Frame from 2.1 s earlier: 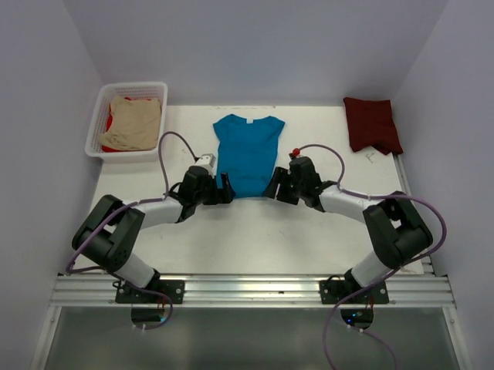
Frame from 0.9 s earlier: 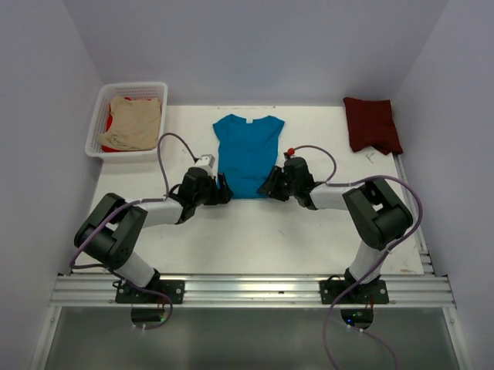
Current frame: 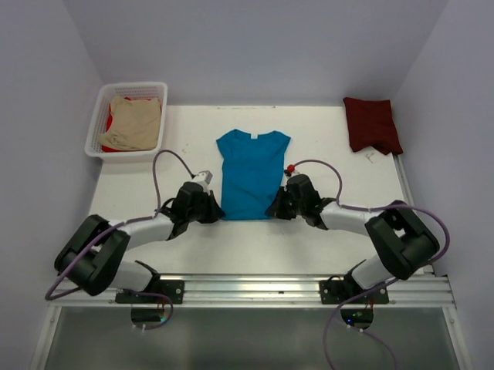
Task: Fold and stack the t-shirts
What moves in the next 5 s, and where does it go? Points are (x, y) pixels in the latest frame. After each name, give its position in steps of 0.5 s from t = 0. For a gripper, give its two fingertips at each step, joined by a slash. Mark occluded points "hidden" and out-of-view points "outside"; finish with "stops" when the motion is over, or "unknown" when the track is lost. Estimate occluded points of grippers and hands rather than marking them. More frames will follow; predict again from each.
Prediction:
blue t-shirt: (252, 175) (246, 203) (244, 196) (243, 187) (243, 179) stops
robot's left gripper: (224, 213)/(224, 213) (227, 232)/(227, 232) (212, 211)/(212, 211) (212, 176)/(212, 176) (198, 129)/(223, 125) (198, 156)/(223, 153) (198, 161)/(222, 157) (198, 162)/(218, 159) (209, 155)/(221, 153) (204, 160)/(218, 158) (212, 161)/(214, 161)
robot's right gripper: (267, 212)/(267, 212) (268, 239)/(268, 239) (266, 211)/(266, 211) (264, 179)/(264, 179) (258, 151)/(283, 153) (258, 161)/(280, 163) (245, 154)/(259, 155) (251, 159)/(252, 160) stops

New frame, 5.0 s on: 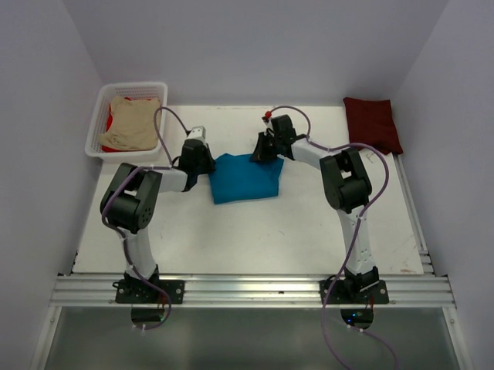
blue t-shirt: (245, 178) (246, 177) (248, 174) (249, 172) (255, 170) (259, 169) (259, 169) (258, 166) (255, 163) (258, 171) (308, 145)
robot's left gripper: (212, 162)/(214, 162) (215, 158)/(215, 158) (217, 150)/(217, 150) (228, 150)/(228, 150) (220, 142)/(239, 140) (214, 137)/(235, 134) (222, 158)/(238, 158) (243, 159)/(243, 159) (246, 157)/(246, 157) (244, 162)/(244, 162) (208, 153)/(232, 153)
robot's right gripper: (252, 160)/(252, 160) (254, 162)/(254, 162) (261, 151)/(261, 151) (269, 154)/(270, 154) (262, 153)/(283, 156) (269, 152)/(293, 155) (277, 176)/(298, 183) (274, 170)/(294, 179) (263, 164)/(271, 170) (269, 174)/(269, 175) (318, 139)/(318, 140)

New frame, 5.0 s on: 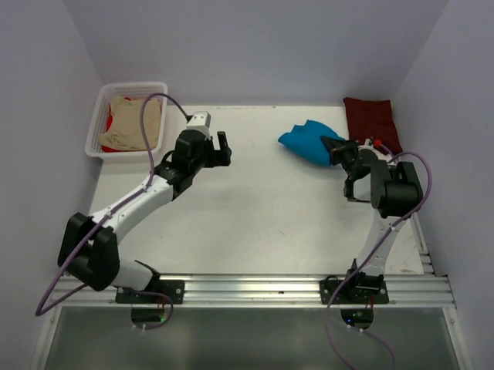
blue t-shirt: (312, 143) (342, 118) (372, 101) (372, 118) (374, 111) (372, 110) (389, 82) (390, 79) (373, 103) (369, 109) (366, 114)
robot's left gripper: (206, 152)/(230, 152) (201, 180)/(225, 180) (203, 185)/(226, 185) (208, 192)/(231, 192) stops
robot's right gripper: (321, 137)/(321, 138) (355, 105)/(355, 106) (387, 89)/(387, 90) (374, 123)/(374, 124) (382, 96)/(382, 97) (377, 106)/(377, 107) (388, 84)/(388, 85) (418, 37)/(418, 37) (379, 89)/(379, 89) (368, 110)/(368, 111) (369, 111)/(367, 128)

